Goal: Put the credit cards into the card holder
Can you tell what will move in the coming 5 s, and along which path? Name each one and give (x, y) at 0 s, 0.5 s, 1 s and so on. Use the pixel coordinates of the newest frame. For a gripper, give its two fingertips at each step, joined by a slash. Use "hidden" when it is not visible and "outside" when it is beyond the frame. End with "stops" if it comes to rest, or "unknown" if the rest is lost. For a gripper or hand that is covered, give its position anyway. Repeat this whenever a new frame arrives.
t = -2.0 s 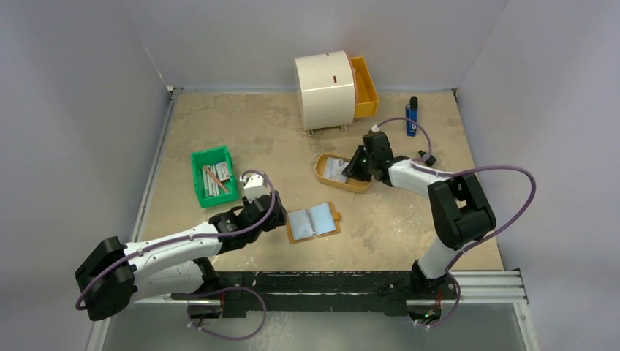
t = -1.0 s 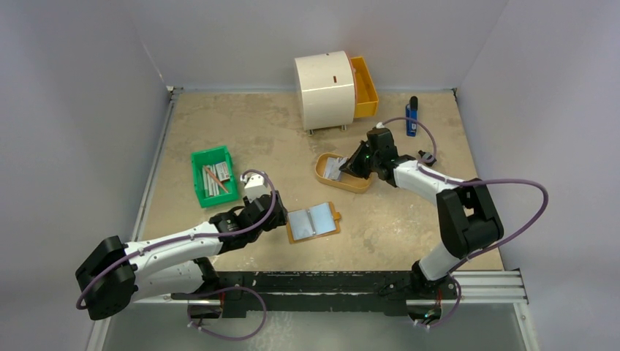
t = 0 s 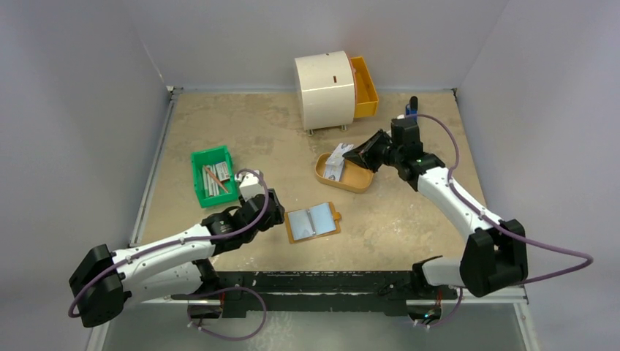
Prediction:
silver credit card: (339, 155) (333, 175) (327, 198) (326, 212) (324, 218) (323, 220) (321, 222) (319, 222) (317, 221) stops
robot's left gripper: (268, 211)/(283, 209) (269, 213)/(283, 211) (268, 219)/(277, 216) (284, 215)/(289, 214) stops
robot's right gripper: (345, 155)/(345, 155) (339, 191)/(339, 191) (330, 203)/(330, 203) (332, 211)/(332, 211) (329, 216)/(329, 216) (327, 218)/(327, 218) (326, 219)/(326, 219) (325, 219)/(325, 219) (323, 219)/(323, 219) (320, 218)/(320, 218) (318, 220)/(318, 220)

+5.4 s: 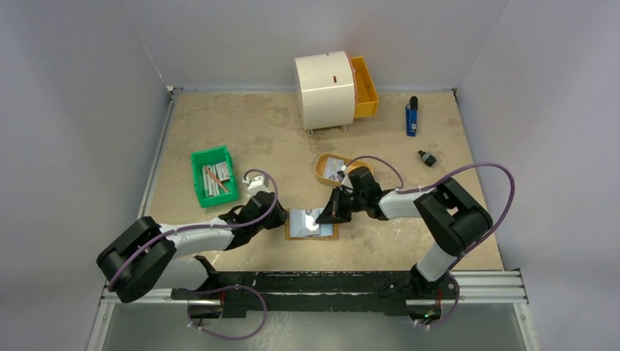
robot's left gripper: (284, 216)/(288, 215) (285, 217)/(288, 216) (284, 218)/(288, 217) (284, 219)/(288, 218) (279, 221)/(285, 219) (264, 210)/(279, 205) (263, 200)/(277, 196) (263, 204)/(277, 200) stops
robot's right gripper: (317, 221)/(317, 221) (311, 222)/(311, 222) (307, 222)/(312, 224) (301, 222)/(308, 224) (299, 223)/(310, 225) (321, 184)/(339, 184) (339, 165)/(355, 173) (335, 169)/(348, 176) (337, 170)/(344, 173) (341, 171)/(345, 173) (344, 168)/(344, 168)

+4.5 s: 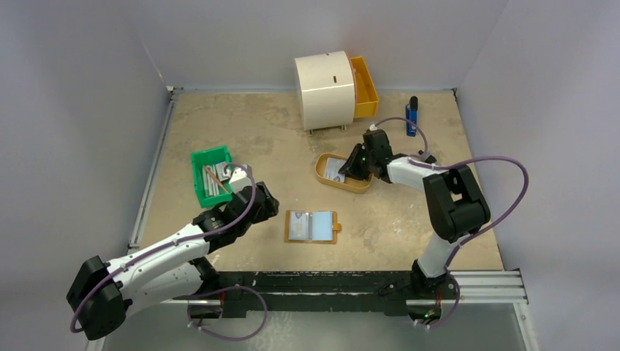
silver credit card: (335, 170) (337, 167) (339, 164) (349, 181) (359, 202) (360, 210) (355, 214) (349, 219) (340, 228) (338, 229) (337, 232)
robot's left gripper: (264, 206)/(277, 202) (265, 207)/(278, 203) (265, 207)/(277, 203) (265, 203)/(280, 199) (307, 217)/(321, 220) (315, 219)/(330, 223) (317, 218)/(329, 221) (319, 218)/(321, 219) stops
robot's right gripper: (341, 171)/(345, 173) (343, 168)/(344, 168) (345, 163)/(345, 163) (351, 156)/(351, 156) (366, 201)/(366, 201) (364, 209)/(364, 209) (355, 215)/(355, 215) (353, 215)/(353, 215) (343, 224)/(343, 224) stops

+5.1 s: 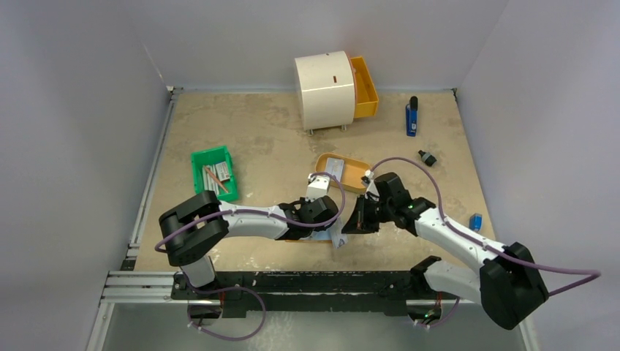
silver credit card: (337, 233) (332, 234) (326, 231) (317, 231) (313, 230) (313, 228) stops
robot's left gripper: (318, 218)/(320, 218) (311, 219)/(317, 220) (306, 214)/(319, 216) (302, 213)/(311, 214) (293, 225)/(295, 225) (284, 222)/(286, 222) (276, 225)/(278, 225) stops
robot's right gripper: (342, 231)/(342, 231) (337, 231)/(337, 231) (329, 229)/(329, 229) (318, 225)/(318, 225) stops

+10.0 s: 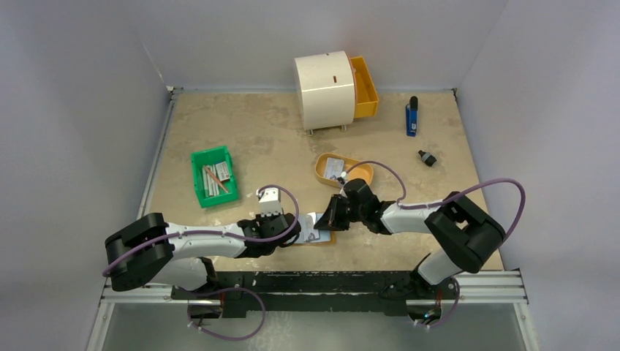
robot's left gripper: (282, 226)/(283, 226) (283, 226)/(284, 226) (284, 226)/(286, 226) (286, 226)/(287, 226) (286, 226)/(288, 226) (270, 216)/(282, 214) (266, 204)/(280, 201) (269, 207)/(282, 204) stops
robot's right gripper: (315, 227)/(315, 227) (311, 226)/(311, 226) (309, 228)/(315, 230) (305, 229)/(312, 230) (305, 232)/(311, 233) (323, 190)/(339, 192) (343, 169)/(356, 176) (337, 168)/(349, 174) (338, 169)/(344, 172) (342, 171)/(347, 173) (344, 168)/(344, 168)

